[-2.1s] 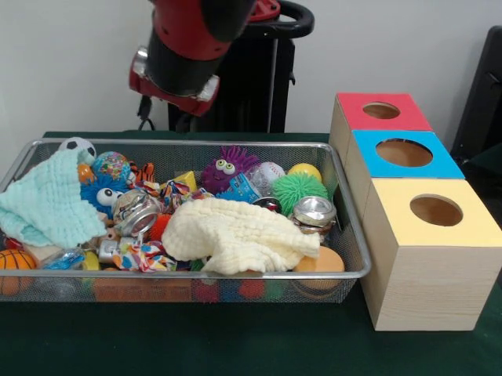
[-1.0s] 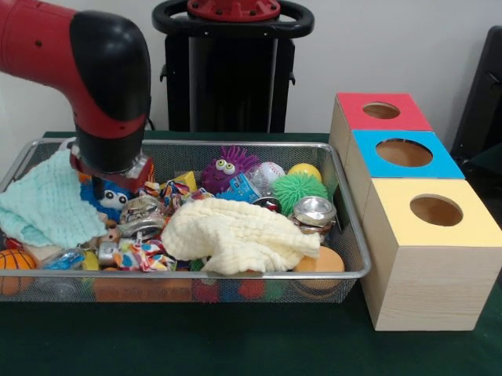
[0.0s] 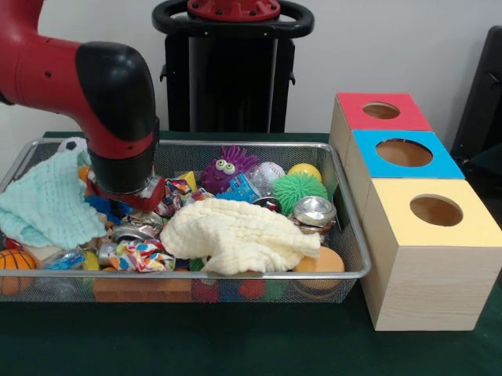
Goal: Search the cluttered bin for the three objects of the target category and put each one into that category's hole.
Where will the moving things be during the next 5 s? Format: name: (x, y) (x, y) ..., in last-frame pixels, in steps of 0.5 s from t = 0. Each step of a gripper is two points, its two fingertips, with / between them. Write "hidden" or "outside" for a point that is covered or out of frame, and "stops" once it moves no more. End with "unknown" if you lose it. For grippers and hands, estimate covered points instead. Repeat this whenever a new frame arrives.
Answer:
cream cloth: (238, 235) (238, 235) (238, 235) (238, 235) (238, 235) (239, 235) (241, 235) (245, 235) (252, 235) stops
crushed silver can: (138, 226) (138, 227) (140, 228) (140, 225) (142, 223) (143, 222) (144, 222) (148, 222) (155, 223) (146, 224) (130, 222)
blue spiky toy with eyes: (107, 208) (107, 209) (109, 210) (107, 209) (108, 208) (108, 209) (112, 214) (124, 219) (129, 221) (123, 216) (127, 207)
crumpled polka-dot wrapper: (142, 256) (142, 256) (142, 256) (142, 256) (144, 255) (145, 255) (147, 255) (161, 253) (177, 257) (177, 262) (175, 257)
gripper: (145, 229)/(120, 223) (147, 228)/(122, 223) (153, 228)/(128, 224) (147, 232)/(120, 230) (151, 236)/(124, 237) (153, 237)/(126, 239) (153, 243)/(127, 248) (168, 248)/(142, 254) (182, 256)/(182, 256) (184, 262)/(184, 262) (199, 207)/(199, 207)

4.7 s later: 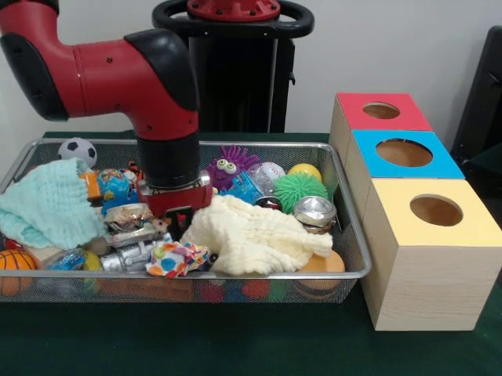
multicolored spiky caterpillar toy: (181, 229) (184, 201) (184, 190) (182, 194) (181, 209) (184, 218) (187, 214) (188, 203) (185, 193) stops
cream cloth: (253, 236) (250, 234) (249, 233) (249, 234) (252, 237) (259, 240) (263, 240) (262, 239) (256, 240) stops
blue spiky toy with eyes: (122, 213) (130, 202) (133, 198) stops
crumpled polka-dot wrapper: (177, 259) (173, 255) (171, 254) (171, 254) (172, 254) (171, 255) (168, 254) (162, 254) (145, 254) stops
gripper: (186, 247)/(186, 247) (205, 181)/(205, 181) (208, 178)/(208, 178) (191, 186)/(191, 186) (187, 225)/(187, 225) (207, 245)/(180, 249) (215, 243)/(185, 248) (221, 221)/(191, 226) (225, 205)/(195, 210) (217, 213)/(186, 217) (185, 225)/(153, 230)

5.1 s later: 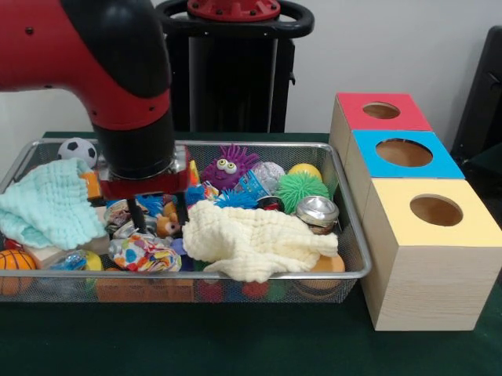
multicolored spiky caterpillar toy: (184, 192) (184, 191) (184, 190) (184, 190) (184, 191) (184, 189) (179, 188) (178, 195) (187, 214) (188, 223) (184, 226)
gripper: (183, 225)/(152, 230) (135, 204)/(104, 209) (119, 143)/(90, 148) (150, 134)/(122, 139) (204, 183)/(179, 191) (206, 190)/(183, 198) (191, 187)/(166, 193) (183, 194)/(158, 199) (203, 223)/(177, 228) (205, 229)/(179, 233) (200, 232)/(179, 235)

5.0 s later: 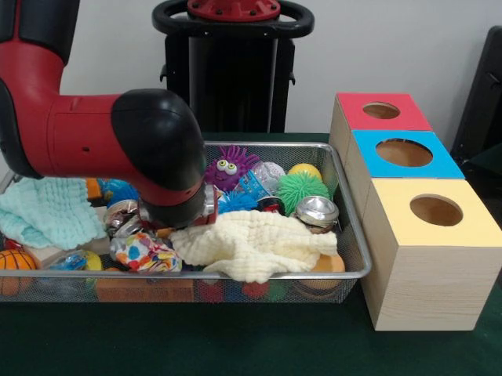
multicolored spiky caterpillar toy: (184, 226) (180, 230) (177, 230) (180, 214) (185, 205) (186, 201) (192, 183) (224, 157) (239, 138) (247, 123) (260, 114)
gripper: (198, 233)/(181, 235) (182, 242)/(182, 242) (179, 243)/(179, 243) (187, 215)/(187, 215) (192, 203)/(192, 203) (190, 200)/(190, 200) (194, 181)/(194, 181) (227, 155)/(227, 155) (242, 136)/(242, 136) (247, 120)/(247, 120) (266, 111)/(266, 111)

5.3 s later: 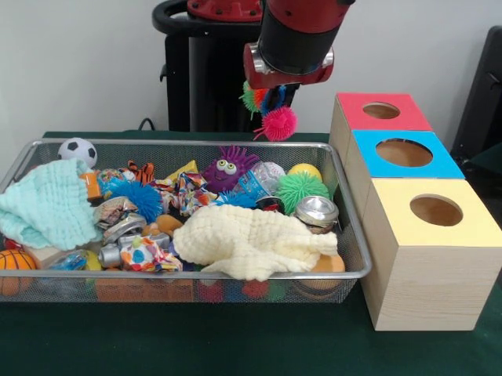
multicolored spiky caterpillar toy: (270, 110) (267, 111) (252, 187) stops
gripper: (274, 109)/(274, 109) (276, 102)/(274, 103) (284, 98)/(257, 102) (283, 98)/(256, 102) (279, 107)/(252, 111) (261, 140)/(232, 144) (226, 166)/(196, 168) (201, 177)/(168, 176) (199, 149)/(165, 144) (222, 137)/(188, 126) (194, 157)/(159, 144)

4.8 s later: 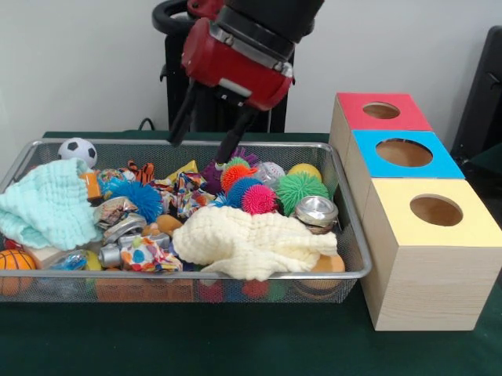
blue spiky toy with eyes: (136, 201) (136, 201) (136, 201) (136, 201) (136, 201) (136, 201) (136, 201) (136, 201) (130, 200) (114, 196) (111, 197)
gripper: (215, 155)/(180, 143) (165, 151)/(131, 138) (158, 142)/(127, 130) (198, 180)/(170, 173) (199, 196)/(173, 190) (167, 201)/(140, 193) (161, 197)/(134, 189) (185, 208)/(160, 201) (181, 218)/(156, 211) (153, 221)/(128, 213) (150, 222)/(126, 214)

